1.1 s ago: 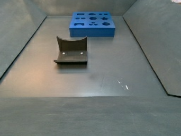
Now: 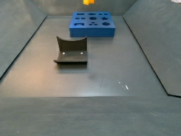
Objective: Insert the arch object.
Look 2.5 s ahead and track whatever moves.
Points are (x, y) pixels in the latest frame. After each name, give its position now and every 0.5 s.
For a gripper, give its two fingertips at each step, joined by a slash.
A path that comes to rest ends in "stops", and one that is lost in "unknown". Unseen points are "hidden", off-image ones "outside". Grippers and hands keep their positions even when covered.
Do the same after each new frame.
yellow arch block: (89, 2) (86, 3) (83, 3) (80, 6) (79, 9) (81, 13)
robot gripper: outside outside outside outside (79, 5)/(79, 4) (81, 11)/(81, 9)

